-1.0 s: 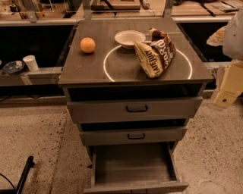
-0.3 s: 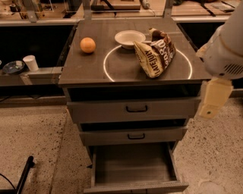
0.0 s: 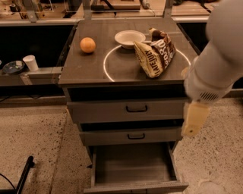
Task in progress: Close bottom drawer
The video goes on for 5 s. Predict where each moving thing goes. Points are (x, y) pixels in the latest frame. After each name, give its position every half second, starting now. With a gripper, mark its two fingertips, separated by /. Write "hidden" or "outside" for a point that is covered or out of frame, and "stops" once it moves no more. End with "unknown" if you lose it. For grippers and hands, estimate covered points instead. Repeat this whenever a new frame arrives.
robot gripper with yellow fingers: (181, 73)/(187, 136) (165, 108)/(170, 166) (159, 131)/(164, 186) (156, 140)/(164, 190) (152, 149)/(164, 192) (152, 164)/(159, 189) (152, 179)/(154, 185) (152, 179)/(154, 185) (154, 180)/(155, 185) (158, 186)/(159, 189) (161, 192)/(162, 192)

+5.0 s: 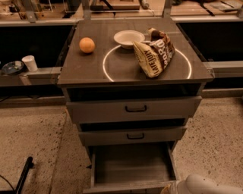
gray drawer with black handle: (134, 169) (134, 169) (134, 169) (134, 167) (134, 165) (134, 163) (134, 161) stops
robot gripper with yellow fingers: (161, 192)/(162, 192) (162, 192)/(163, 192) (160, 192)/(161, 192) (158, 190)/(159, 191) (157, 187)/(157, 188) (155, 182)/(155, 184) (151, 177)/(151, 179) (148, 175)/(149, 177) (145, 174)/(145, 176) (146, 174)/(146, 177) (146, 173)/(145, 178)

